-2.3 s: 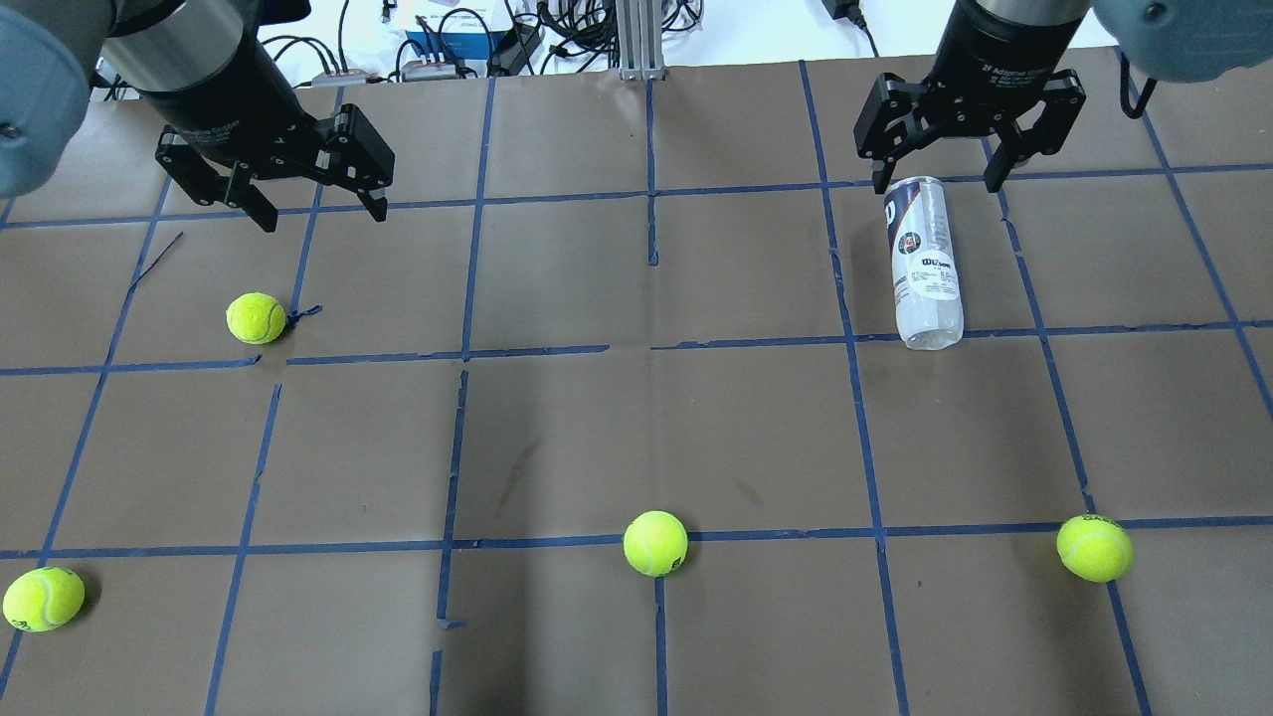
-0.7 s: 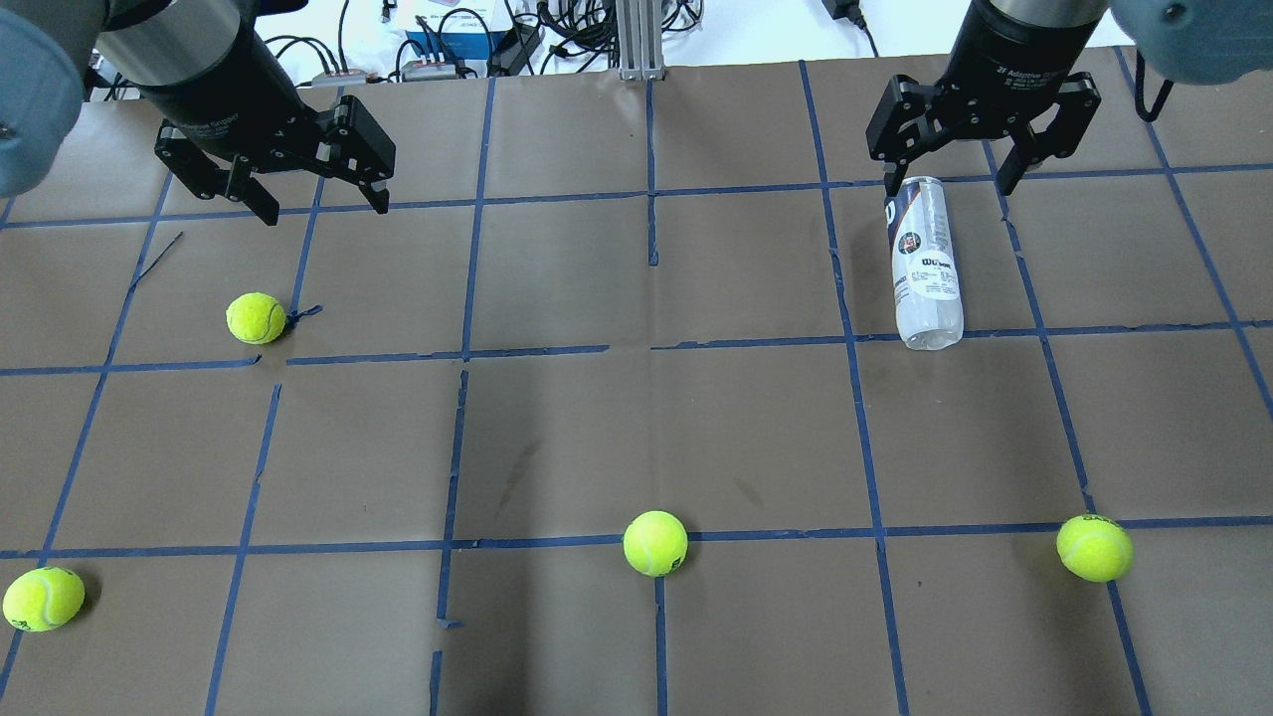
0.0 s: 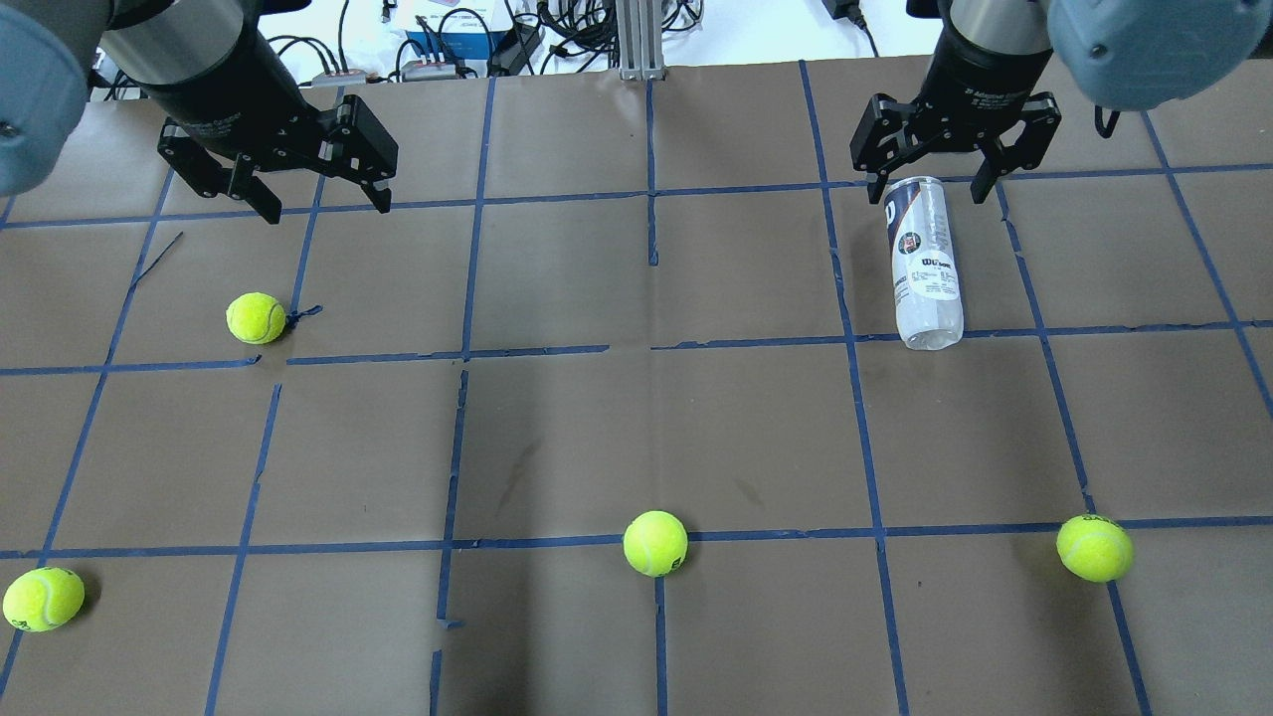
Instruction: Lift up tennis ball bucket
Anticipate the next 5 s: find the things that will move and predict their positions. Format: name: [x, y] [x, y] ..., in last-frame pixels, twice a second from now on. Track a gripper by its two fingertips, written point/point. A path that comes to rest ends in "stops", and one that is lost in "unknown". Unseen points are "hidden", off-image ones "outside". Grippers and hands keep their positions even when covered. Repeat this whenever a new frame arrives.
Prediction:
clear tennis ball can with white and blue label: [923, 263] [923, 263] [923, 263] [923, 263] [923, 263] [918, 263] [923, 263] [920, 252] [850, 227] [756, 210] [690, 210]
robot's right gripper: [875, 197]/[970, 197] [866, 231]/[949, 230] [888, 241]/[964, 239] [888, 244]/[960, 241] [885, 248]/[954, 241] [887, 260]/[953, 252] [892, 267]/[954, 259] [897, 260]/[949, 254] [828, 233]/[882, 215] [732, 231]/[773, 194] [665, 239]/[685, 192]

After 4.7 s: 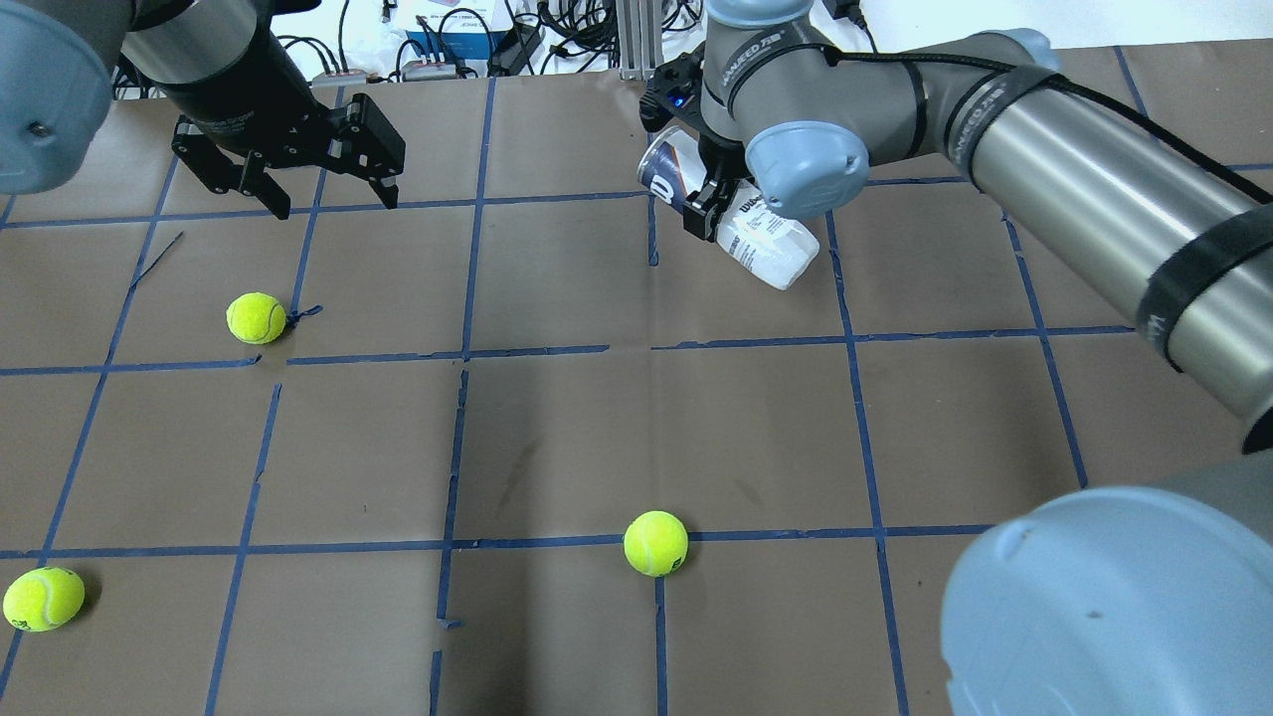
clear tennis ball can with white and blue label: [728, 209] [668, 211] [660, 216] [658, 227] [642, 238] stops
robot's left gripper: [292, 211]/[390, 201] [289, 208]/[387, 198] [287, 208]/[386, 197] [283, 210]/[383, 198] [287, 213]/[385, 201] [292, 205]/[388, 195] [310, 201]/[404, 188] [381, 190]/[459, 173] [472, 188]/[532, 165] [543, 229]/[587, 198] [571, 242]/[603, 214]
robot's right gripper: [707, 234]/[740, 192] [657, 236]/[671, 188] [659, 242]/[663, 193] [660, 253]/[661, 206] [647, 266]/[647, 214] [636, 268]/[636, 207] [665, 197]/[673, 131] [767, 149]/[810, 90] [871, 163]/[950, 134] [876, 199]/[969, 190] [892, 186]/[990, 181]

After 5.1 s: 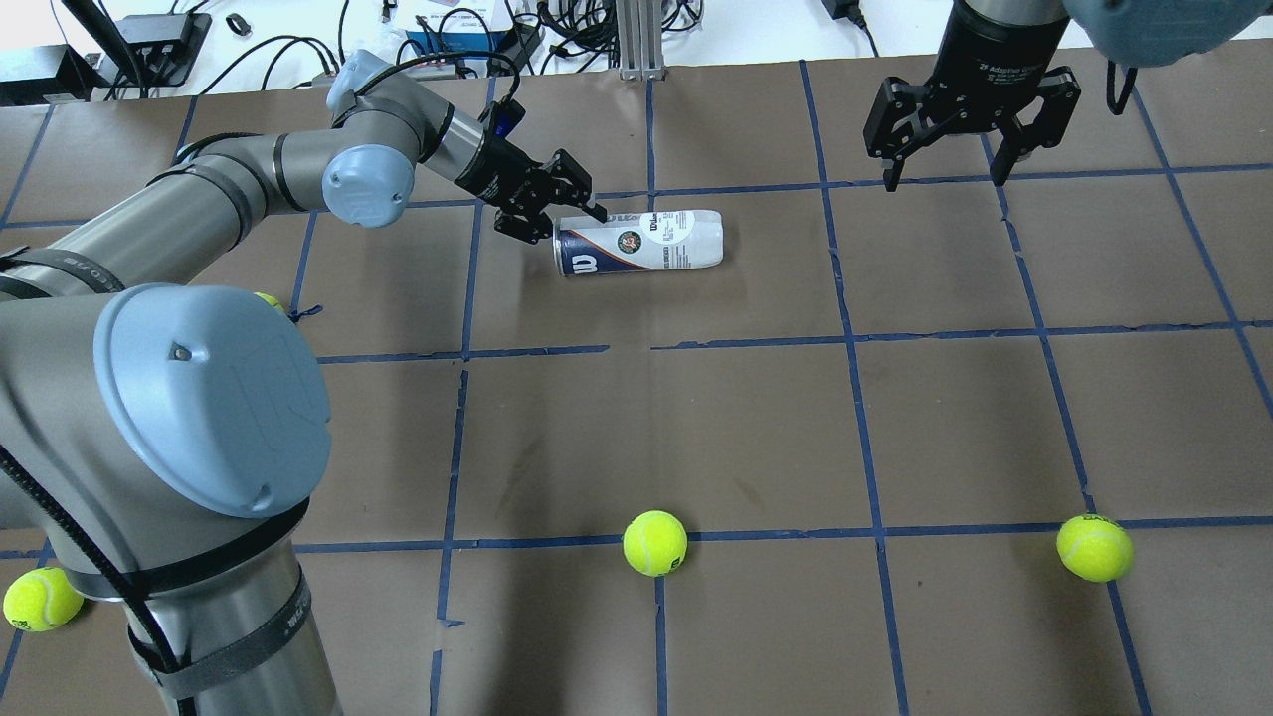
clear tennis ball can with white and blue label: [639, 243] [630, 237] [612, 214] [570, 189] [534, 174] [535, 177] [559, 194] [558, 197] [550, 194] stops
robot's left gripper: [575, 240]/[603, 215] [592, 220]/[597, 215] [600, 172]/[602, 171] [578, 147]/[581, 146] [550, 142]/[553, 142] [557, 162]/[559, 163] [577, 179]/[581, 180] [573, 169]/[594, 176] [494, 124]/[570, 146] [394, 148]/[480, 160] [353, 217]/[450, 216]

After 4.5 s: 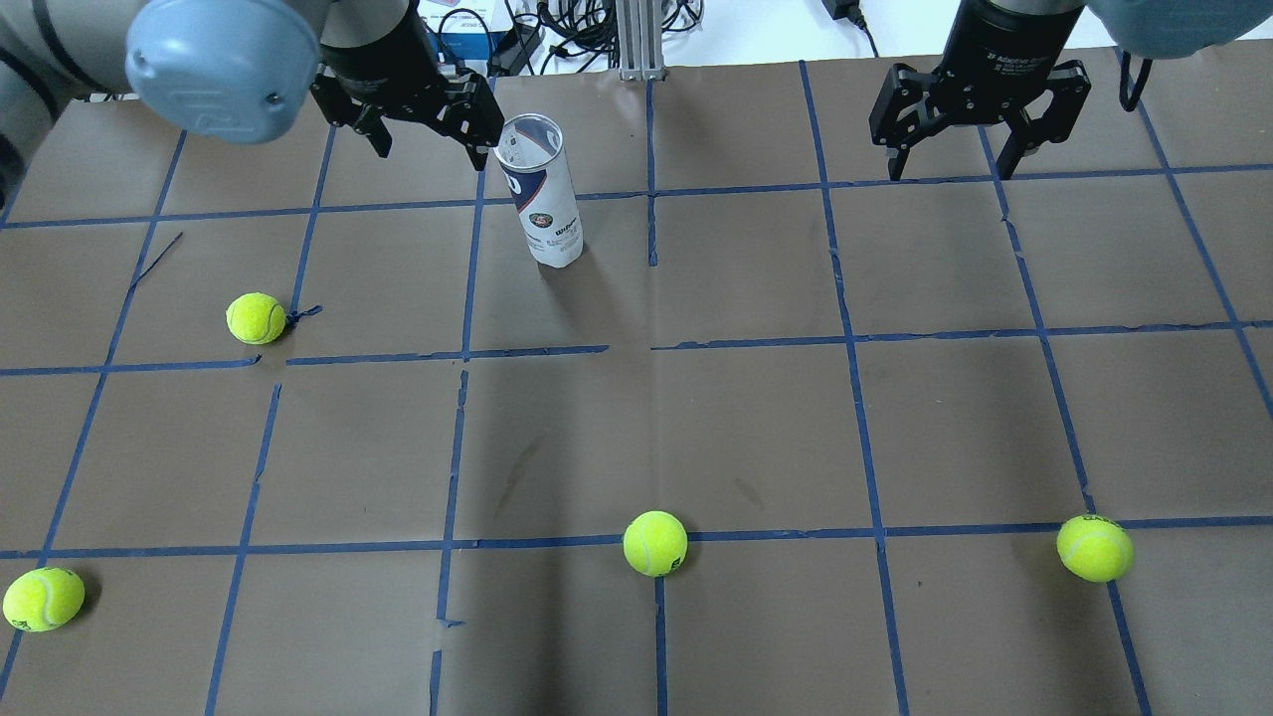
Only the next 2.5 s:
robot's left gripper: [389, 154]/[477, 165] [351, 220]/[448, 219] [334, 232]/[434, 230] [316, 221]/[413, 216] [311, 215]/[408, 205] [307, 214]/[404, 204]

